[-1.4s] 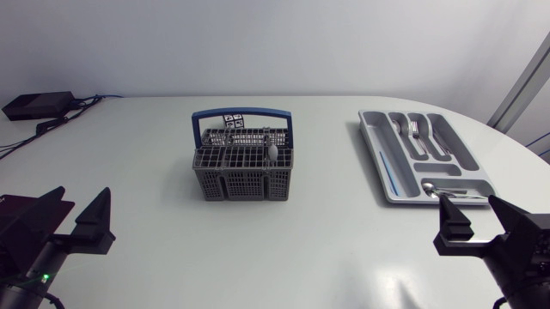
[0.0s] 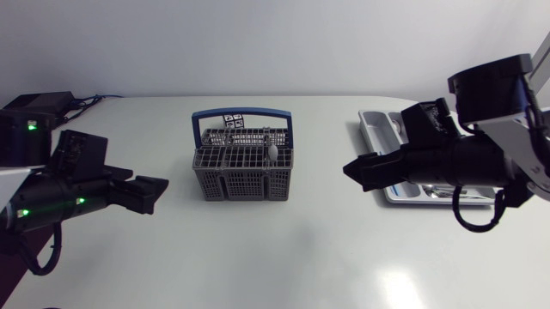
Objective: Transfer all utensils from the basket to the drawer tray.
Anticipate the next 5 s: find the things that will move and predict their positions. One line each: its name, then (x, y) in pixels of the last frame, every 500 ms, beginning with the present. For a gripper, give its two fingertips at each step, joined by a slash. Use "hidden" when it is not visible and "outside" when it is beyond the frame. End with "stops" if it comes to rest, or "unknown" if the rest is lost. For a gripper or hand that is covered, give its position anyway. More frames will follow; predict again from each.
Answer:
small gray spoon: (273, 168) (273, 168) (273, 168) (273, 168) (273, 168) (272, 163) (271, 143) (295, 122) (368, 136) (447, 163) (466, 180)
robot's left gripper: (132, 171)/(170, 182) (168, 164)/(200, 181) (187, 150)/(217, 167) (206, 152)/(231, 173) (207, 146)/(231, 169) (207, 148)/(231, 171) (208, 153)/(231, 177) (209, 157)/(232, 181) (206, 156)/(229, 180) (200, 161)/(224, 185) (190, 160)/(217, 185)
robot's right gripper: (343, 171)/(378, 164) (297, 174)/(328, 164) (276, 157)/(300, 153) (266, 155)/(283, 153) (266, 153)/(271, 152) (268, 148)/(269, 148) (265, 131)/(266, 131) (274, 110)/(275, 110) (374, 101)/(375, 102) (453, 153)/(454, 153) (460, 172)/(466, 171)

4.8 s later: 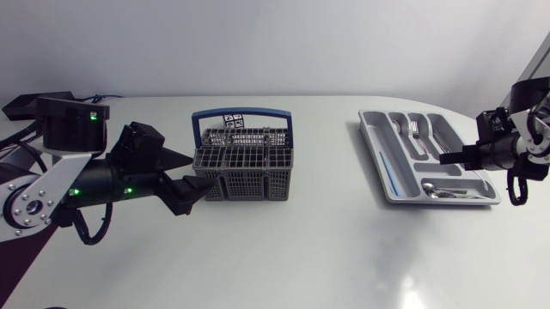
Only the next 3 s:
small gray spoon: (471, 172) (460, 186) (455, 191) stops
robot's left gripper: (193, 159)/(219, 183) (188, 161)/(215, 186) (172, 161)/(202, 185) (128, 158)/(165, 176) (87, 167)/(132, 179) (75, 185)/(121, 190) (67, 187)/(114, 190)
robot's right gripper: (465, 162)/(466, 162) (438, 181)/(466, 177) (414, 150)/(457, 142) (421, 147)/(471, 139) (438, 175)/(492, 170) (437, 184)/(489, 183) (432, 192)/(481, 191)

